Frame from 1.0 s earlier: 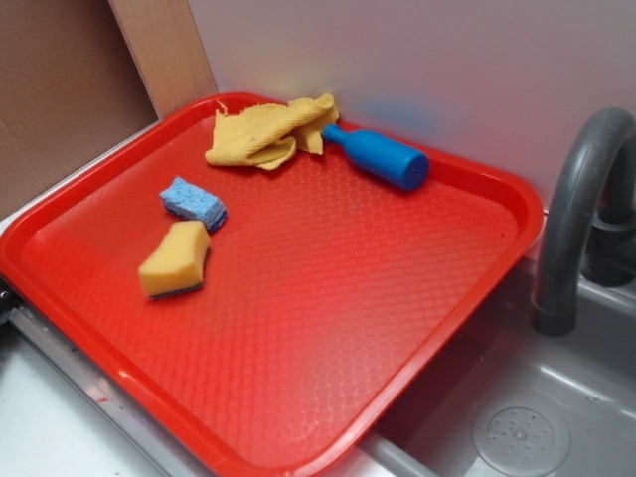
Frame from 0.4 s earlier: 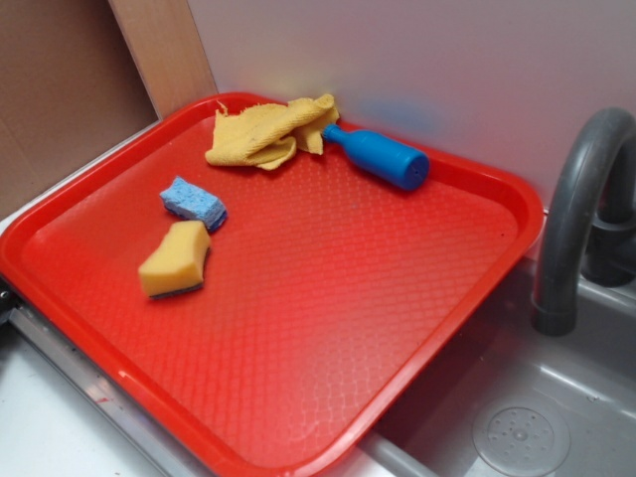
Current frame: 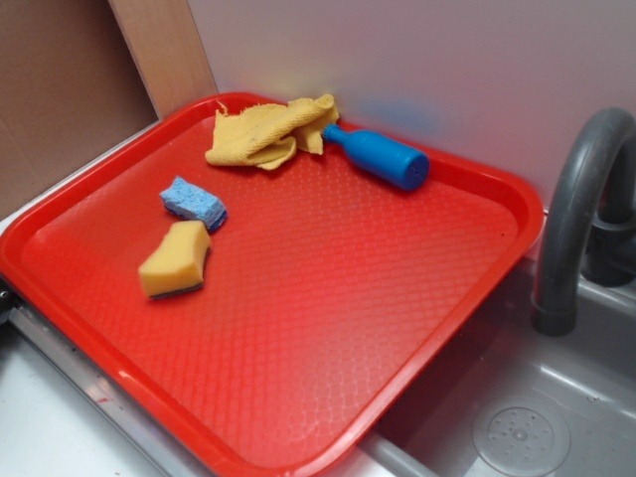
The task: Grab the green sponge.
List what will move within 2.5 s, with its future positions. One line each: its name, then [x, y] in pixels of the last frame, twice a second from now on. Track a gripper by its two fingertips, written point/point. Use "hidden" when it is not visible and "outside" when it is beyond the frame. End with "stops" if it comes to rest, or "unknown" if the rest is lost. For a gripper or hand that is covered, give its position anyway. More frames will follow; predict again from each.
yellow sponge with green scouring pad: [175, 259] [175, 259] [175, 259] [171, 249] [153, 197] [134, 145]
black robot gripper: outside [17, 104]/[54, 101] [103, 204]/[168, 206] [125, 237]/[189, 244] [117, 194]/[173, 203] [108, 151]/[158, 162]

